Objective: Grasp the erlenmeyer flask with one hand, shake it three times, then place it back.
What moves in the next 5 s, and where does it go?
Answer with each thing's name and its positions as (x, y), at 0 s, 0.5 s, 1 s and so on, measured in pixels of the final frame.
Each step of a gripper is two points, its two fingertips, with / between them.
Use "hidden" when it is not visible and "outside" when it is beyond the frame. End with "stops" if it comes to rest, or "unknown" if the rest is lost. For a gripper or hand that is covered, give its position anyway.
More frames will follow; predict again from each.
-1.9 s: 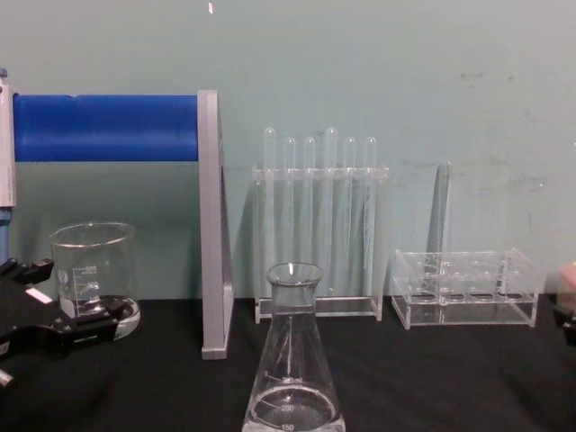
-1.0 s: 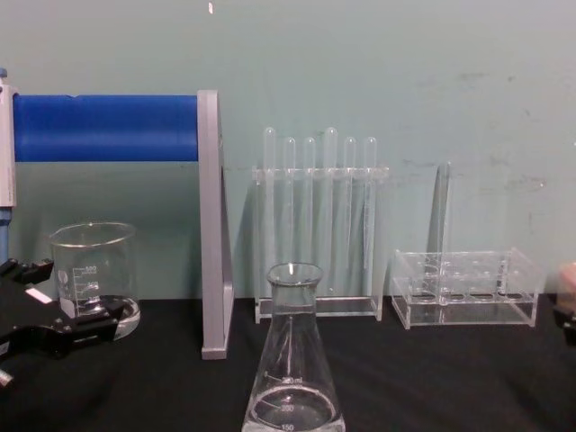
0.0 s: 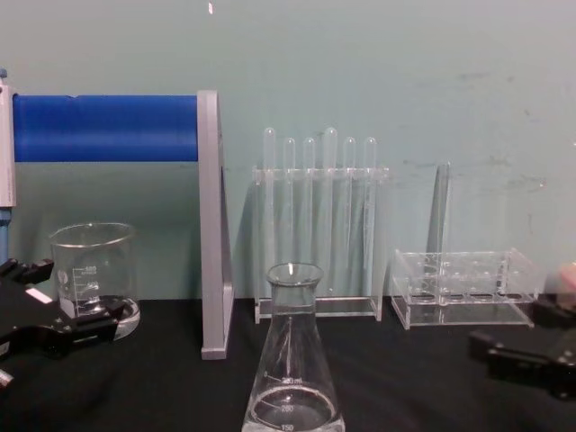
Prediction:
glass erlenmeyer flask: (293, 364) (293, 364) (293, 364) (293, 364) (293, 364) (293, 364) (293, 364) (294, 363) (297, 361) (312, 337) (353, 305)
robot's right gripper: (474, 345)/(532, 313) (393, 357)/(446, 319) (333, 344)/(384, 306) (294, 341)/(345, 301) (273, 330)/(324, 293) (258, 316)/(309, 281) (251, 313)/(303, 277) (253, 313)/(301, 279) (264, 304)/(291, 286) (273, 289)/(297, 273) (324, 236)/(350, 223)

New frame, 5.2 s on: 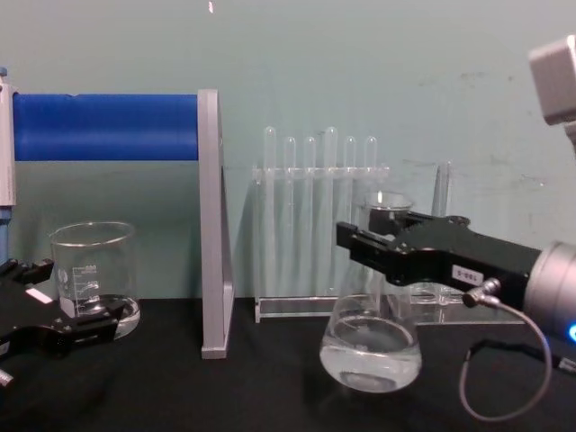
glass erlenmeyer flask: (374, 294) (364, 302) (353, 310) (334, 322) (285, 350) (279, 354) (350, 315) (425, 282) (450, 279) (371, 304) (300, 340)
robot's right gripper: (344, 233)/(371, 221) (355, 233)/(383, 222) (351, 238)/(379, 226) (305, 251)/(333, 237) (250, 277)/(280, 259) (221, 293)/(252, 272) (319, 247)/(347, 234) (421, 215)/(450, 206) (449, 215)/(478, 207) (345, 234)/(374, 223) (263, 266)/(294, 250)

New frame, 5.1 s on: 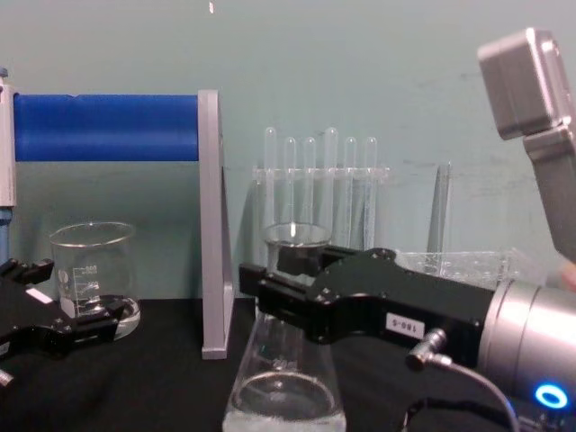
glass erlenmeyer flask: (287, 347) (282, 351) (361, 321) (440, 292) (450, 288) (405, 307) (337, 337) (298, 356) (344, 329) (410, 291) (463, 279)
robot's right gripper: (254, 272)/(284, 255) (240, 279)/(271, 260) (337, 242)/(366, 230) (423, 223)/(453, 216) (456, 220)/(486, 214) (381, 239)/(411, 230) (298, 269)/(329, 255) (249, 290)/(281, 272) (293, 266)/(324, 251) (376, 230)/(405, 220) (435, 218)/(465, 210)

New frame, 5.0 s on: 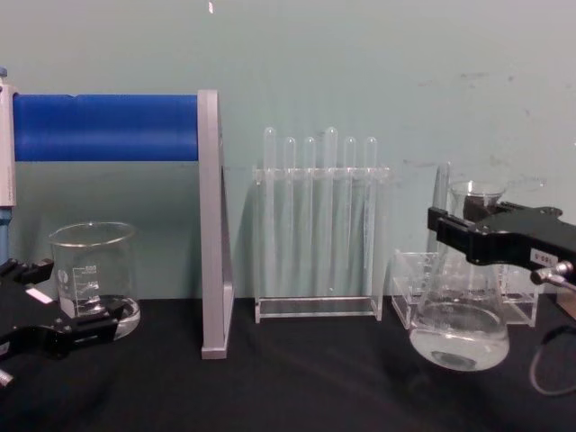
glass erlenmeyer flask: (463, 279) (443, 285) (407, 296) (389, 304) (383, 318) (376, 345) (372, 358) (371, 366) stops
robot's right gripper: (435, 218)/(465, 210) (422, 222)/(452, 213) (380, 232)/(409, 222) (358, 238)/(388, 227) (352, 251)/(381, 239) (343, 282)/(372, 269) (338, 296)/(367, 282) (337, 304)/(365, 291) (337, 307)/(365, 293) (336, 307)/(366, 292) (322, 314)/(380, 285)

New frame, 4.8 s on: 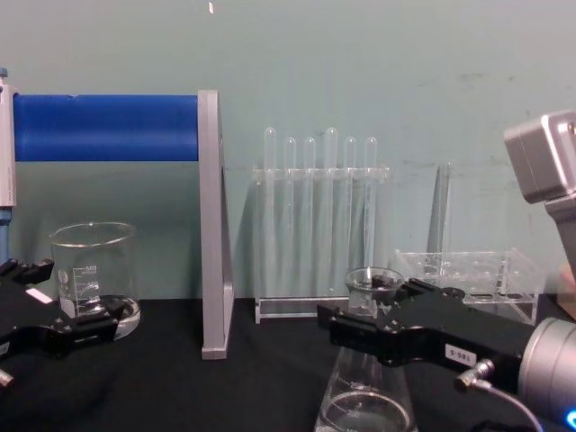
robot's right gripper: (326, 311)/(375, 287) (320, 315)/(382, 285) (336, 326)/(397, 295) (370, 343)/(428, 308) (434, 342)/(492, 309) (501, 284)/(568, 262) (499, 282)/(567, 255) (487, 293)/(554, 263) stops

